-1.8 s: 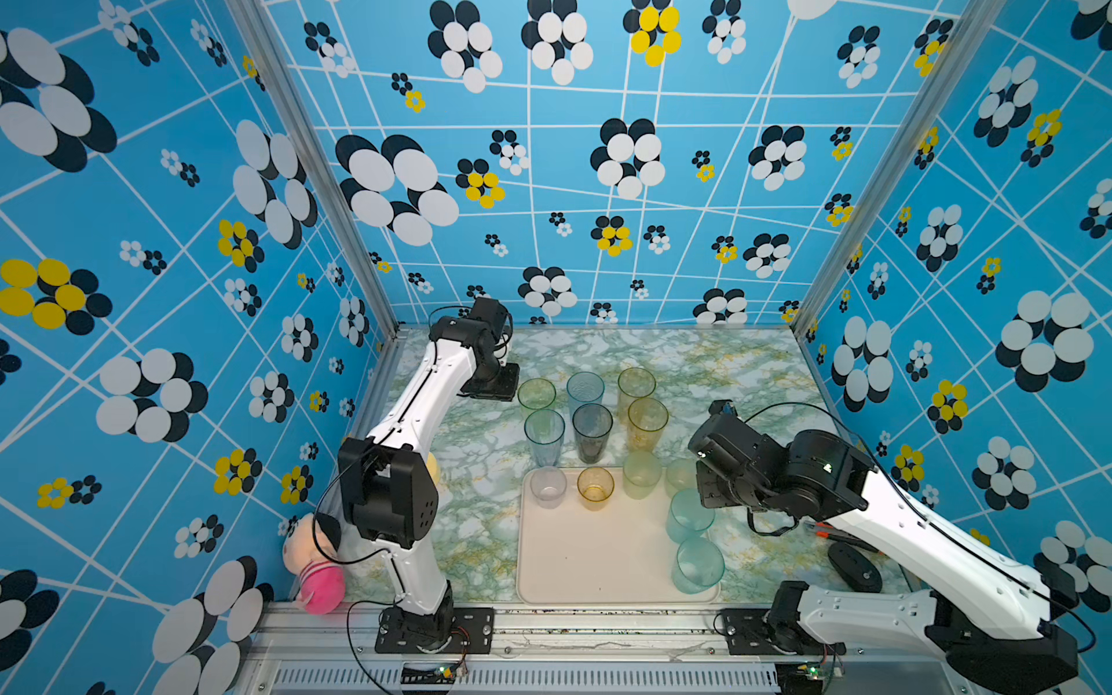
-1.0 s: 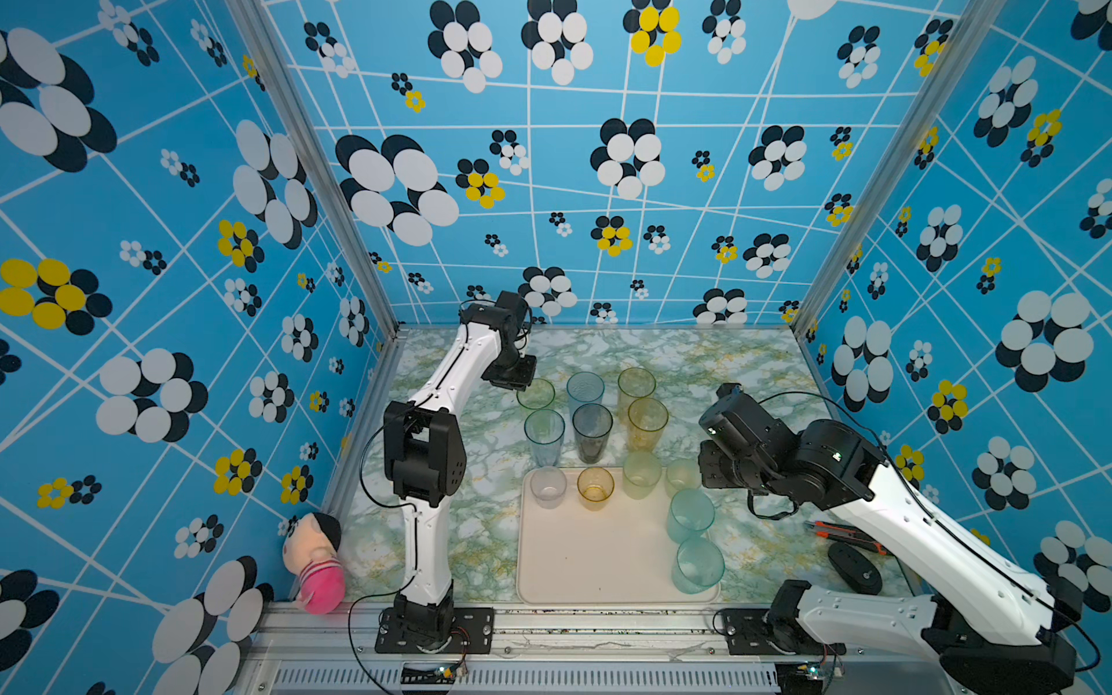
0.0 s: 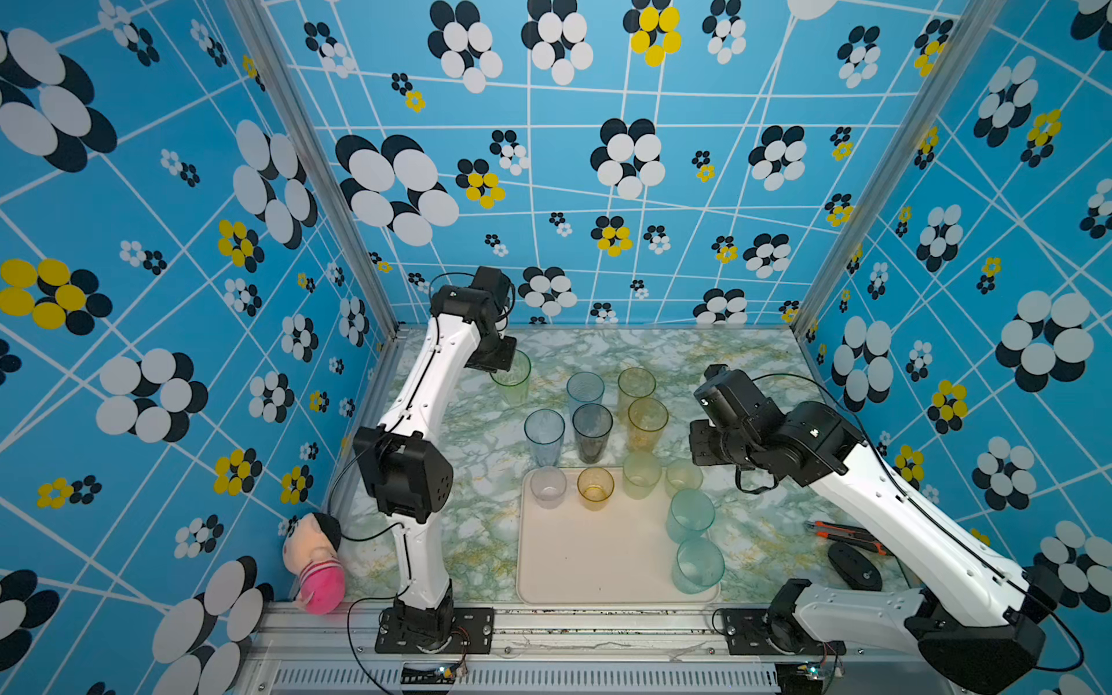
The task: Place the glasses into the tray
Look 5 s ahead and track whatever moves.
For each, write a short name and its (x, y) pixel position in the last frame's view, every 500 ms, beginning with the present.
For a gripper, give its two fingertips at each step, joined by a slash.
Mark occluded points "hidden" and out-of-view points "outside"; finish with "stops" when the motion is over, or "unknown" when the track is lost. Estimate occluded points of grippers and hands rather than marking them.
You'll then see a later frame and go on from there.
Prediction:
tall green glass: (513, 379) (507, 455) (535, 513) (579, 506) (605, 507) (632, 509) (644, 508) stops
robot's left gripper: (493, 367)/(495, 368) (484, 444)/(486, 445) (511, 508)/(513, 508) (556, 495)/(558, 495) (610, 496)/(611, 496) (627, 490)/(629, 491) (626, 489)/(628, 490) (625, 484)/(634, 491) (604, 436)/(618, 443) (513, 414)/(526, 416) (521, 418)/(532, 421)
robot's right gripper: (691, 439)/(709, 438) (708, 396)/(724, 397) (685, 385)/(699, 385) (683, 385)/(697, 385) (684, 386)/(698, 385) (688, 386)/(702, 386) stops

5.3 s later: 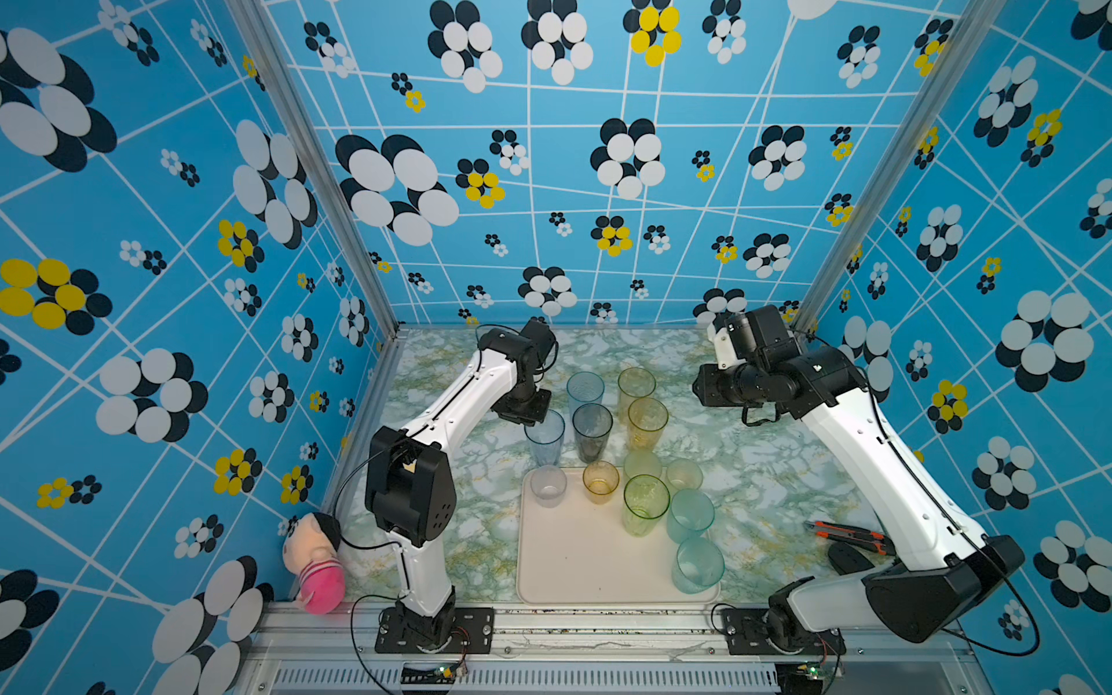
clear blue glass: (546, 438) (541, 431) (536, 415) (563, 477) (592, 507) stops
robot's left gripper: (522, 422)/(531, 424) (523, 426)/(525, 426) (506, 383)/(508, 384) (544, 472)/(546, 473) (577, 495)/(579, 496) (585, 499)/(587, 500) (580, 500)/(582, 501) (571, 498)/(584, 506) (565, 431)/(579, 437) (562, 420)/(573, 423) (571, 417)/(581, 420)

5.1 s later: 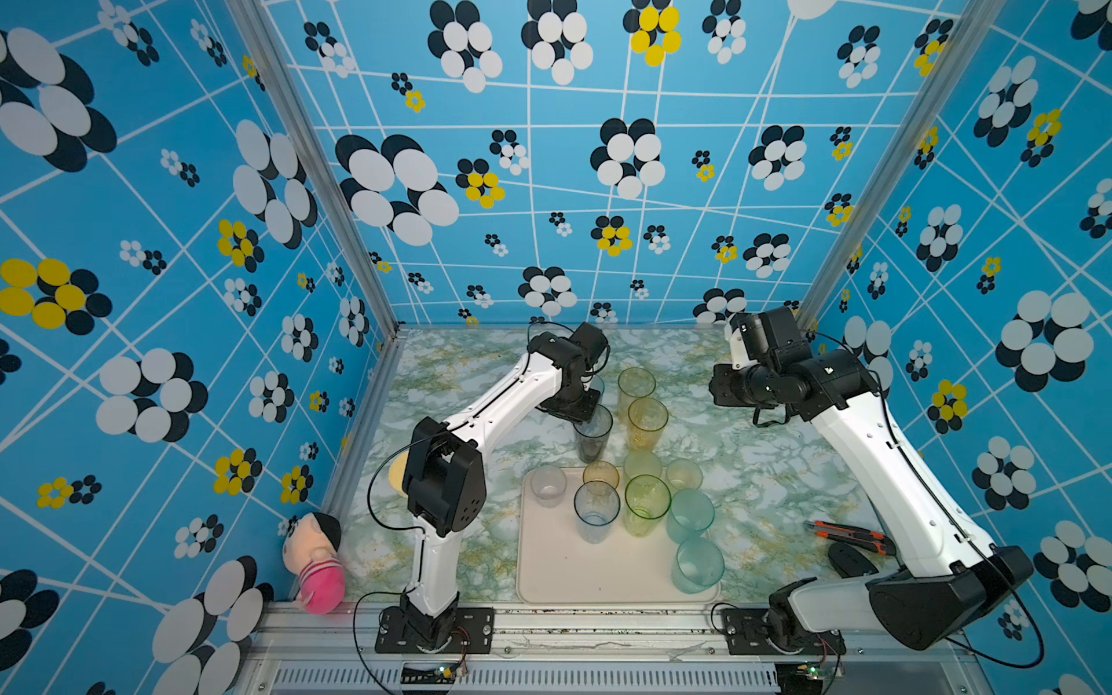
dark grey glass: (591, 433) (590, 429) (564, 423) (530, 450) (541, 501) (544, 519) stops
tall amber glass: (646, 424) (646, 424) (646, 424) (646, 424) (646, 424) (646, 424) (646, 424) (646, 424) (646, 424) (646, 424) (667, 403)
robot's left gripper: (572, 417)/(581, 420) (575, 417)/(577, 418) (551, 379)/(553, 380) (507, 471)/(509, 472) (521, 513)/(524, 514) (521, 509)/(524, 509) (515, 508)/(531, 511) (493, 441)/(514, 442) (513, 400)/(532, 400) (501, 393)/(519, 393) (503, 397)/(521, 397)
robot's right gripper: (711, 387)/(726, 387) (717, 385)/(732, 386) (716, 390)/(731, 391) (712, 396)/(726, 396) (708, 397)/(723, 397) (704, 399)/(718, 399) (695, 404)/(709, 405) (675, 406)/(688, 406) (660, 413)/(671, 412) (664, 417)/(664, 417) (699, 387)/(699, 387)

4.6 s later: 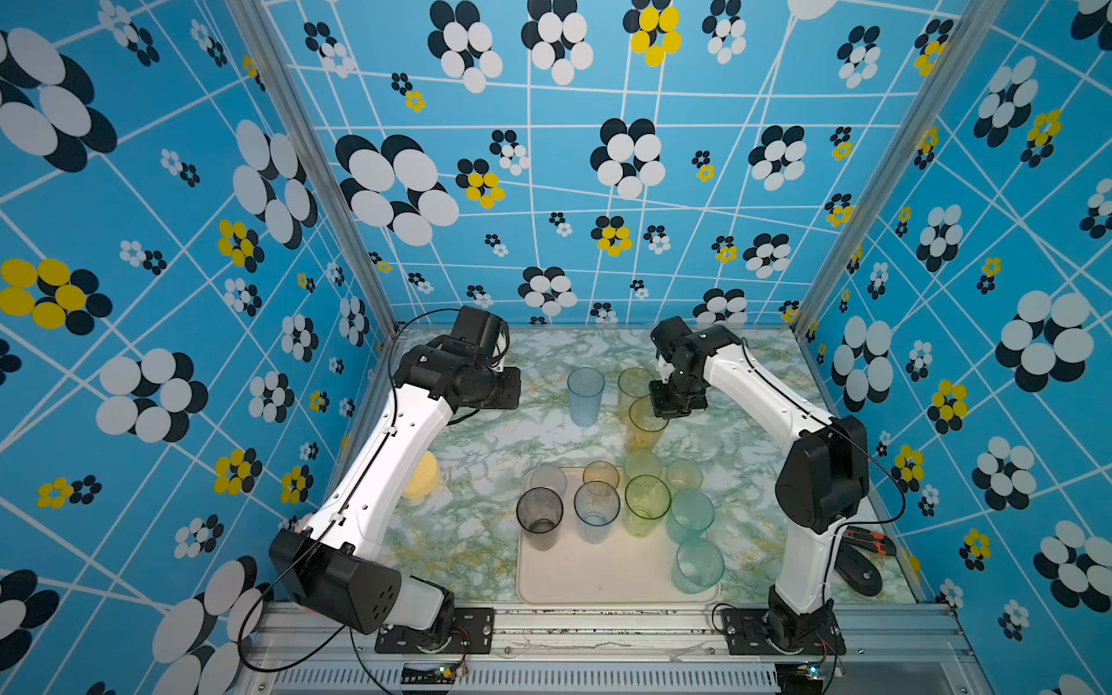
tall amber glass: (646, 424) (672, 398) (659, 554) (657, 569) (650, 569) stops
robot's left gripper: (501, 393)/(519, 393) (503, 399)/(521, 399) (514, 392)/(532, 392) (521, 381)/(539, 382) (522, 381)/(542, 383) (524, 371)/(545, 373) (528, 373)/(548, 376) (552, 370)/(568, 374) (560, 373)/(574, 377) (569, 382)/(572, 383) (566, 374)/(567, 374)
robot's right gripper: (665, 416)/(665, 416) (701, 390)/(701, 390) (681, 531)/(681, 530) (672, 552)/(672, 551) (662, 548)/(662, 548) (657, 548)/(659, 546) (650, 533)/(660, 521) (667, 457)/(681, 450) (680, 444)/(696, 439) (687, 438)/(702, 433) (687, 434)/(702, 430)

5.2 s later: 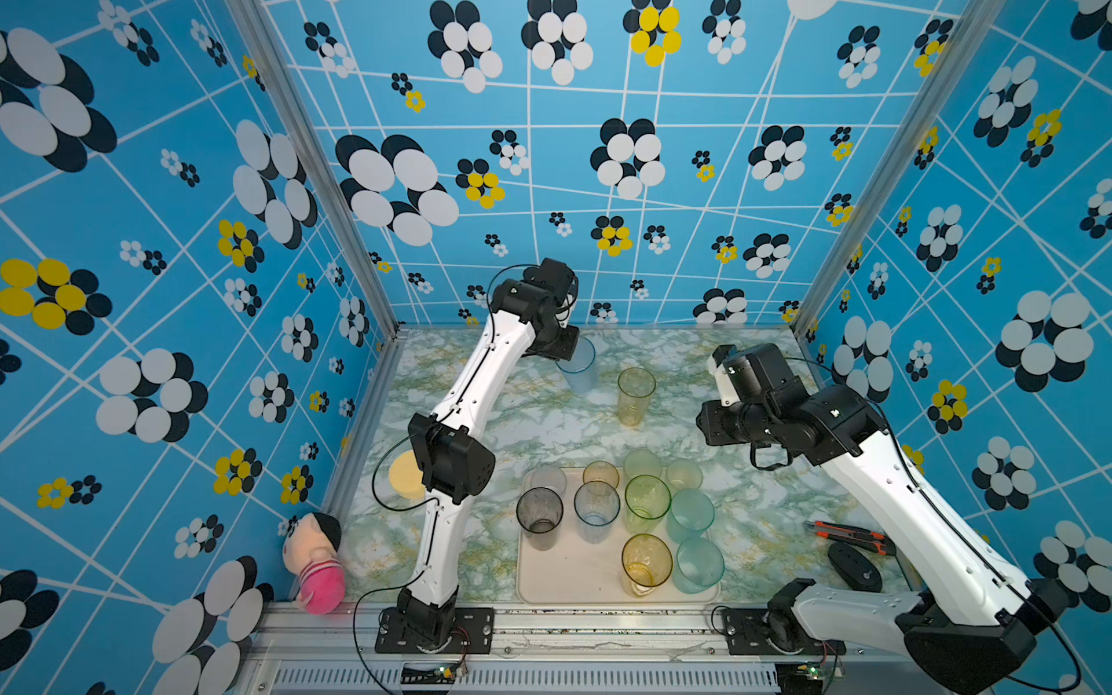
frosted blue glass: (577, 365) (560, 371) (546, 486) (591, 556) (593, 569) (595, 565) stops
robot's left gripper: (560, 352)/(562, 353) (539, 352)/(542, 353) (515, 477)/(517, 479) (576, 535)/(578, 537) (578, 548)/(580, 550) (578, 543)/(580, 545) (575, 538)/(585, 548) (590, 517)/(605, 533) (517, 396)/(537, 396) (511, 370)/(529, 368) (498, 355)/(515, 353)
robot's right gripper: (698, 422)/(712, 420) (703, 401)/(716, 402) (703, 388)/(715, 390) (696, 386)/(707, 387) (697, 387)/(707, 388) (698, 389)/(708, 391) (695, 392)/(705, 393) (688, 386)/(699, 388) (661, 378)/(671, 378) (650, 373)/(659, 373) (647, 383)/(648, 383)

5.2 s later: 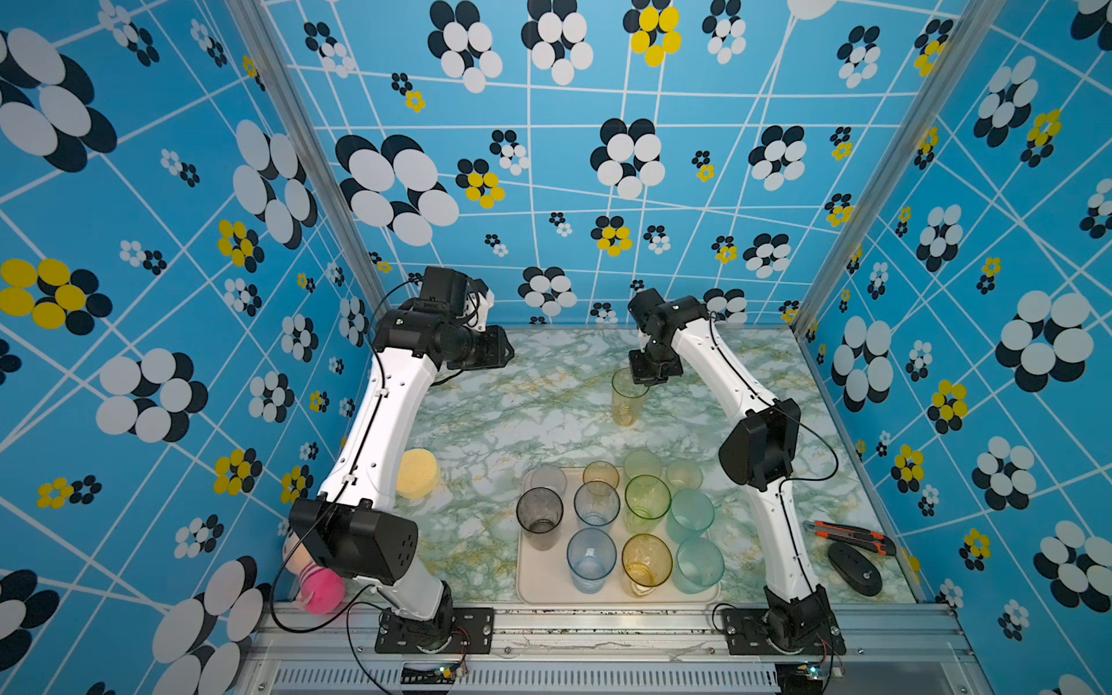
tall yellow glass: (627, 396) (587, 453) (559, 515) (559, 586) (545, 581) (534, 575) (535, 572) (537, 570) stops
robot's left gripper: (496, 355)/(513, 354) (497, 375)/(513, 373) (489, 374)/(506, 371) (482, 372)/(499, 369) (482, 376)/(499, 373) (482, 380)/(499, 377) stops
robot's right gripper: (646, 383)/(647, 383) (629, 355)/(629, 355) (578, 511)/(578, 511) (562, 557)/(562, 556) (546, 551)/(547, 551) (533, 547)/(533, 547) (534, 546)/(534, 546) (535, 543)/(535, 543) (535, 544)/(536, 540) (535, 547)/(536, 537) (533, 540)/(534, 527)

